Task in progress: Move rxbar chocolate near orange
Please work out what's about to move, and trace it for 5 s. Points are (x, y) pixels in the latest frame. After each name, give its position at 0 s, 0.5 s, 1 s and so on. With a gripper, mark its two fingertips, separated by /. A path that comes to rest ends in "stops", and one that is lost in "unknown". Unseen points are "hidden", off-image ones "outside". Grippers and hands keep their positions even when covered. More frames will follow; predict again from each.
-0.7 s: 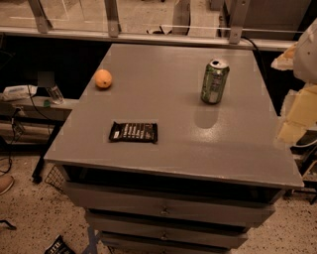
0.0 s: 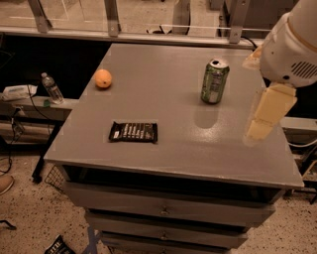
black rxbar chocolate bar: (134, 132) (134, 132) (134, 132) (134, 132) (134, 132) (134, 132) (134, 132) (134, 132) (134, 132) (135, 138) (136, 139)
robot gripper with yellow fingers: (249, 143)/(244, 65) (194, 147)/(186, 73) (173, 149)/(163, 79) (166, 152)/(156, 86) (157, 157)/(148, 97) (150, 156)/(143, 100) (145, 158)/(139, 104) (142, 156)/(136, 111) (139, 153)/(133, 118) (136, 149)/(133, 126) (136, 148)/(133, 127)

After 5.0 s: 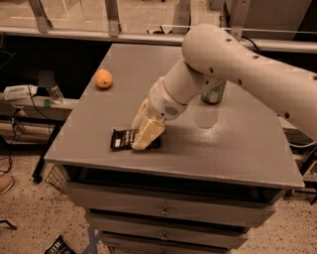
black rxbar chocolate bar: (136, 139) (138, 123) (140, 107) (142, 95) (143, 90) (143, 87) (139, 88) (136, 88) stops
robot gripper with yellow fingers: (136, 148)/(133, 127) (138, 132)/(135, 111) (140, 115)/(137, 95) (142, 103)/(139, 83) (143, 98)/(141, 79) (143, 94)/(141, 76) (139, 95)/(137, 77) (136, 95)/(134, 78) (134, 95)/(133, 79) (134, 94)/(133, 77) (133, 92)/(133, 71)

